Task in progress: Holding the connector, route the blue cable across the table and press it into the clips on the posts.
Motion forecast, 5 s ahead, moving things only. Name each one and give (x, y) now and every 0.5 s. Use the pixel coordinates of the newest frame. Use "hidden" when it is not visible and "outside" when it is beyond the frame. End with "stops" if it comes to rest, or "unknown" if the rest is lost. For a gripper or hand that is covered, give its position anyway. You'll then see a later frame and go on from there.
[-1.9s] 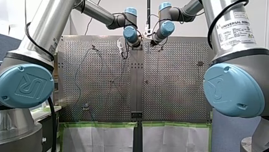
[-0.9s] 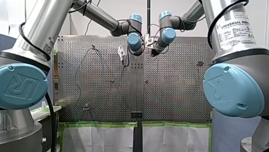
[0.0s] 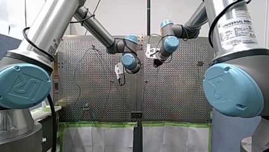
blue cable with connector: (108, 76) (110, 78) (111, 79) (111, 78) (112, 78) (113, 78) stops
robot's left gripper: (136, 69) (137, 79) (140, 81) (140, 81) (142, 84) (140, 81) (138, 82) (139, 83) (144, 82) (150, 78) (155, 76)
robot's right gripper: (155, 64) (158, 71) (158, 84) (160, 81) (164, 83) (166, 81) (168, 80) (168, 80) stops

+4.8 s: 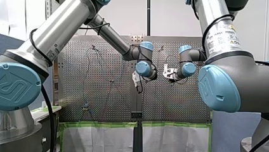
blue cable with connector: (115, 77) (115, 77) (115, 77) (115, 77) (115, 77) (116, 76) (117, 74) (119, 73) (119, 72) stops
robot's left gripper: (155, 75) (155, 80) (157, 84) (158, 81) (156, 81) (155, 80) (155, 69) (155, 61) (156, 55) (155, 50) (154, 51)
robot's right gripper: (170, 80) (170, 80) (170, 80) (170, 80) (169, 79) (170, 72) (170, 61) (171, 55) (170, 52) (170, 46) (171, 45)

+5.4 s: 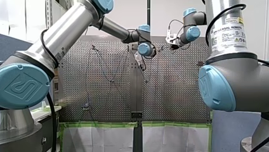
robot's left gripper: (154, 52) (155, 57) (154, 57) (157, 54) (151, 46) (144, 39) (144, 54) (145, 70) (142, 76) (131, 81) (123, 86)

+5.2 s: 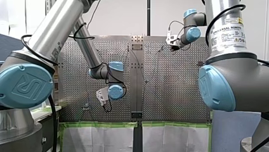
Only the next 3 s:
robot's left gripper: (118, 87) (110, 90) stops

